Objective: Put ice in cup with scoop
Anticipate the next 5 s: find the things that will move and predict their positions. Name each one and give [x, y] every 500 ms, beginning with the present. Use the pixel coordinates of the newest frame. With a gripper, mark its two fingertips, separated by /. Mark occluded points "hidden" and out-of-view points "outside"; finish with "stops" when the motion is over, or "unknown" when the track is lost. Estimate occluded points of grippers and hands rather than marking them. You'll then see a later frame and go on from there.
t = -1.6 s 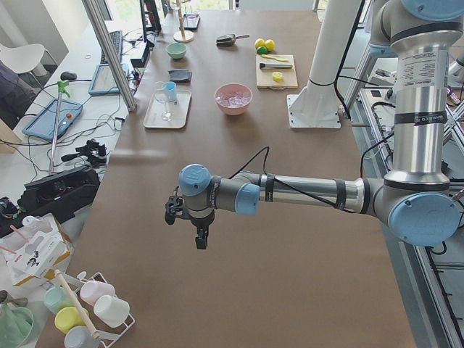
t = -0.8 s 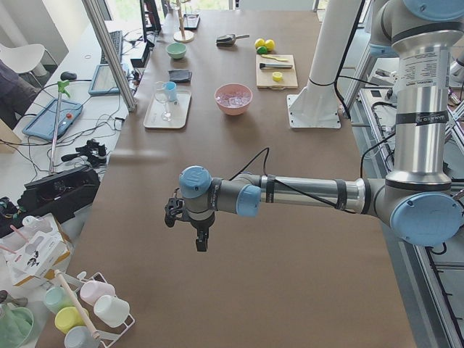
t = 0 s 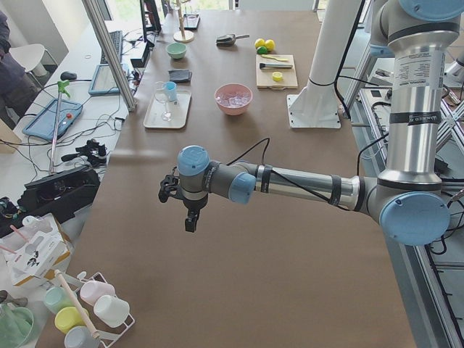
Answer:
robot's left gripper: [192, 228]/[199, 206] [191, 208]/[203, 190] [186, 181]/[203, 168] [191, 154]/[210, 146] [200, 138]/[219, 134] [213, 130]/[231, 129] [216, 122]/[233, 125] [217, 121]/[234, 123] [221, 117]/[237, 118] [225, 116]/[241, 117] [225, 117]/[241, 118]
robot's right gripper: [236, 7]/[237, 2] [234, 5]/outside [231, 12]/[232, 7] [230, 20]/[232, 15] [237, 23]/[238, 18] [236, 25]/[237, 20] [237, 30]/[238, 25] [239, 37]/[239, 31] [243, 38]/[242, 33] stops

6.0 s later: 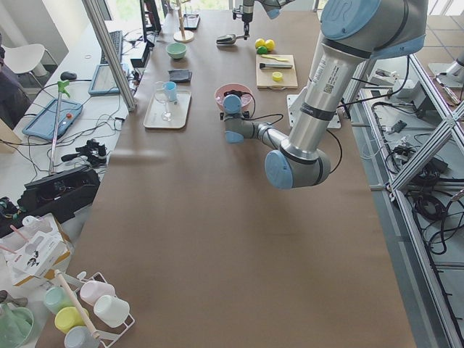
metal scoop: [230, 39] [225, 38] [221, 38] [220, 40] [226, 48] [233, 57] [236, 63] [235, 68] [233, 72] [234, 79] [235, 86]
robot's right gripper: [244, 40]/[244, 39] [242, 38]/[241, 36] [239, 35]/[237, 34] [234, 37]/[233, 35] [235, 43]/[232, 42] [240, 44]/[236, 43] [244, 42]/[240, 42] [241, 45]/[237, 44] [236, 48]/[232, 47] [238, 54]/[234, 54] [238, 61]/[234, 61]

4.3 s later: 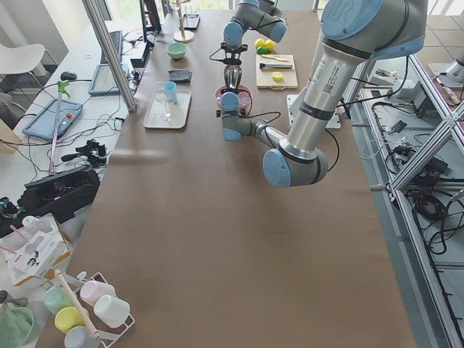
metal scoop: [233, 75] [235, 84] [235, 87] [235, 90] [234, 90] [234, 89] [233, 89] [233, 86] [232, 82] [232, 80] [230, 77]
robot's right gripper: [237, 51]/[233, 51] [238, 57]/[234, 57] [237, 63]/[234, 63] [236, 68]/[233, 68] [238, 69]/[235, 69] [241, 72]/[237, 72] [239, 75]/[236, 74] [238, 75]/[234, 74] [238, 73]/[235, 72] stops

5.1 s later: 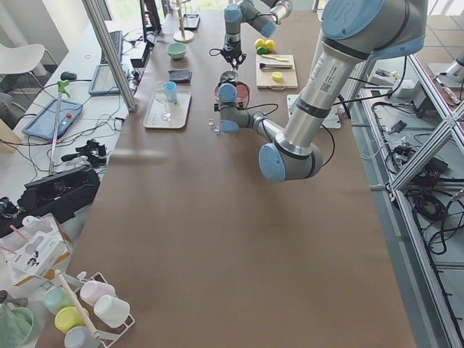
metal scoop: [230, 77] [222, 70] [215, 63] [205, 52] [195, 39] [186, 36] [180, 38] [178, 44] [178, 53] [178, 63] [180, 66]
robot's left gripper: [220, 111]/[236, 110] [221, 114]/[237, 113] [222, 117]/[238, 116] [223, 118]/[240, 116] [216, 124]/[233, 118] [200, 147]/[215, 135] [184, 185]/[196, 169] [167, 237]/[177, 216] [168, 292]/[178, 265] [174, 277]/[182, 250] [173, 237]/[179, 212]
robot's right gripper: [237, 70]/[234, 69] [234, 65]/[231, 64] [226, 54]/[223, 53] [217, 40]/[214, 39] [210, 34]/[208, 33] [204, 33]/[202, 32] [197, 36]/[195, 35] [197, 42]/[195, 41] [195, 51]/[193, 50] [197, 55]/[195, 53] [200, 56]/[198, 54]

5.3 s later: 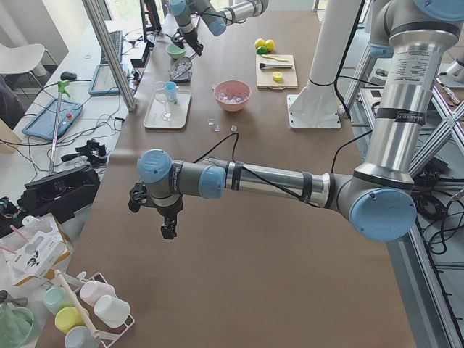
metal scoop: [181, 67] [180, 67] [179, 67] [178, 67] [178, 66] [177, 65] [177, 64] [182, 59] [187, 55] [197, 47] [209, 39]
robot's right gripper: [199, 54]/[197, 53] [198, 53]/[195, 51] [197, 51]/[195, 50] [196, 51]/[193, 49] [194, 49]/[191, 47] [193, 48]/[191, 47] [192, 47]/[189, 45] [191, 46]/[188, 44] [201, 43]/[198, 41] [220, 30]/[218, 28] [234, 25]/[233, 23]

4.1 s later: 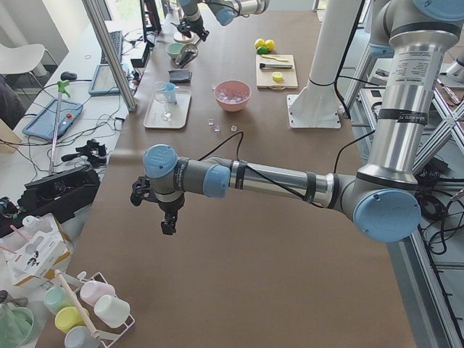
metal scoop: [188, 54] [200, 45] [213, 37] [224, 29] [226, 32] stops
robot's left gripper: [173, 231]/[180, 207] [175, 233]/[182, 209] [178, 237]/[184, 212] [181, 237]/[187, 214] [181, 239]/[187, 216] [180, 237]/[187, 214] [181, 233]/[188, 210] [185, 236]/[192, 213] [187, 234]/[194, 212] [189, 236]/[195, 213] [191, 239]/[197, 216]
robot's right gripper: [205, 40]/[202, 39] [223, 28]/[222, 25] [236, 25]/[236, 24] [240, 30]/[239, 28] [241, 31]/[241, 29] [240, 32]/[240, 25] [236, 29]/[236, 22] [233, 22]/[233, 15] [233, 14]/[234, 7] stops

